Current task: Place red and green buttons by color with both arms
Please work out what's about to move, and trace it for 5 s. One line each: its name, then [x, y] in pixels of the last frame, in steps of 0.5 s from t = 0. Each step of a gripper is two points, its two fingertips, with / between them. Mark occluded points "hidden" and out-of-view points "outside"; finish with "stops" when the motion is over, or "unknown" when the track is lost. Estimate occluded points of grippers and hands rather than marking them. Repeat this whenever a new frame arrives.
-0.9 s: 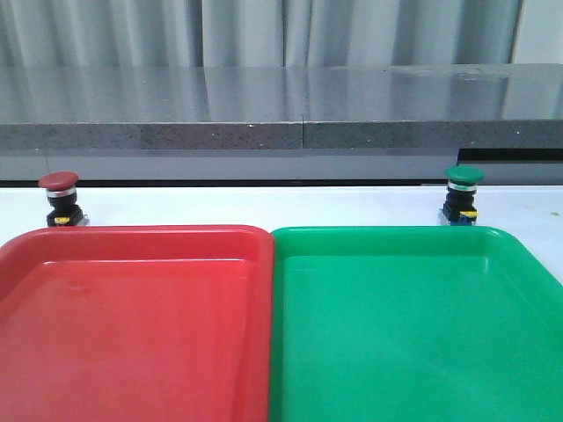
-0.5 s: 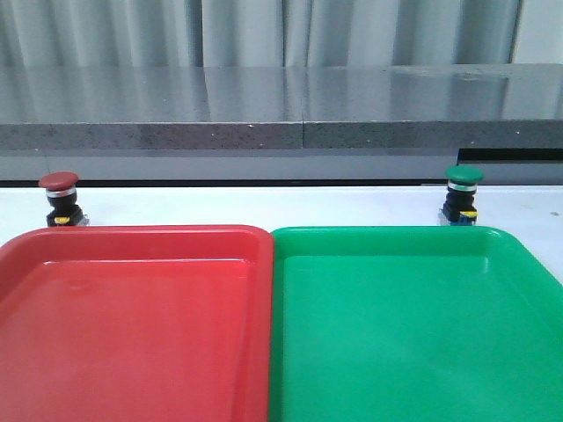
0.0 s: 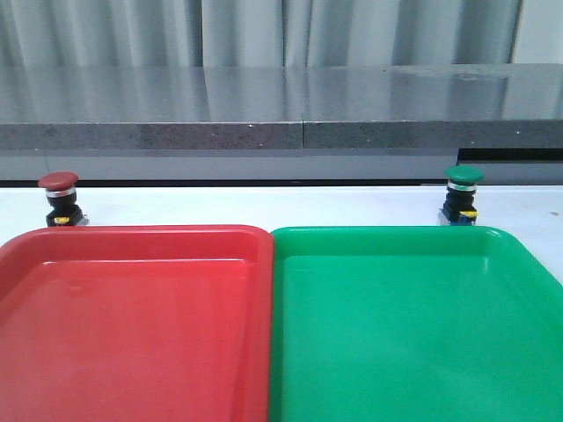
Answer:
robot's left gripper: outside outside outside outside outside outside/[3, 75] [19, 157]/[83, 148] [52, 201]/[109, 195] [65, 197]/[119, 192] [63, 197]/[118, 193] [69, 199]/[105, 197]

